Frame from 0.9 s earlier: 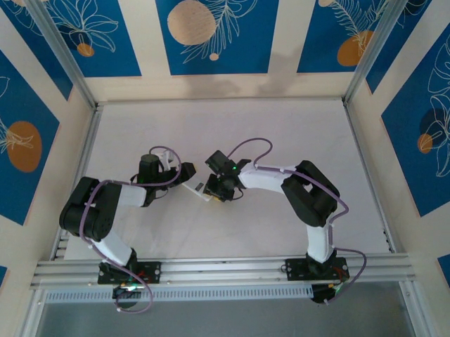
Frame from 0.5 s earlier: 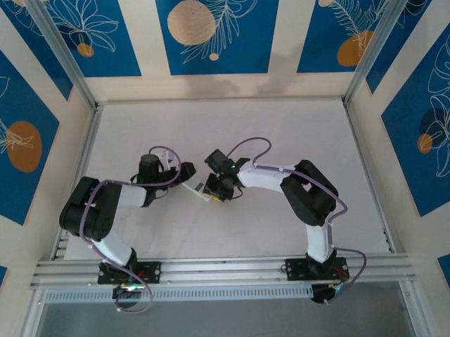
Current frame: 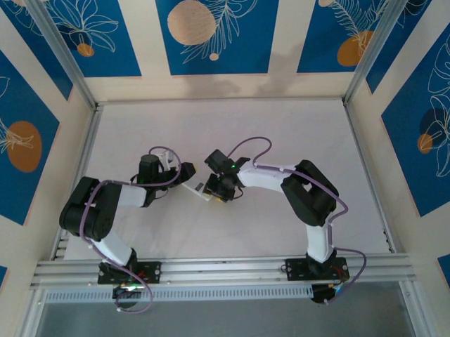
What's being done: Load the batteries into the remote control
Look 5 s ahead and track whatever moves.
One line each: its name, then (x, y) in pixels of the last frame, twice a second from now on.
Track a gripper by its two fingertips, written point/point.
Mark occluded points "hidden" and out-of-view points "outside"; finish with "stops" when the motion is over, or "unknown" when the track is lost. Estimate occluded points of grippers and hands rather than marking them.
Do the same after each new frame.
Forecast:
robot's left gripper: (187, 174)/(196, 169) (186, 175)/(196, 169) (186, 175)/(196, 169) (186, 175)/(196, 169) (186, 175)/(196, 169) (187, 175)/(196, 169) (187, 175)/(196, 169) (186, 175)/(196, 169) (185, 176)/(195, 170) (169, 168)/(185, 159) (125, 162)/(149, 151)
robot's right gripper: (208, 194)/(217, 197) (207, 194)/(216, 197) (211, 195)/(215, 197) (211, 195)/(216, 196) (210, 195)/(214, 196) (209, 195)/(213, 197) (209, 195)/(213, 196) (209, 194)/(213, 196) (208, 191)/(215, 194) (221, 171)/(241, 177) (275, 157)/(301, 160)

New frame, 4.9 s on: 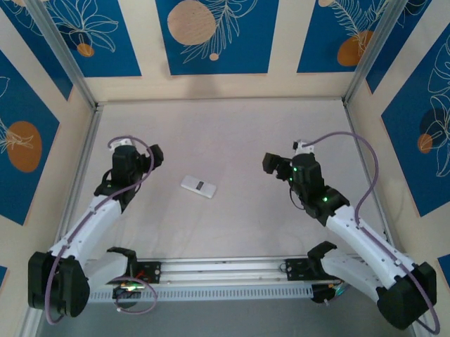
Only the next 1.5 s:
robot's left gripper: (132, 160)/(155, 149) (119, 169)/(144, 165) (127, 161)/(152, 160) (130, 160)/(154, 159)
robot's right gripper: (270, 155)/(295, 159) (295, 159)/(320, 163) (288, 159)/(311, 160) (286, 157)/(309, 158)

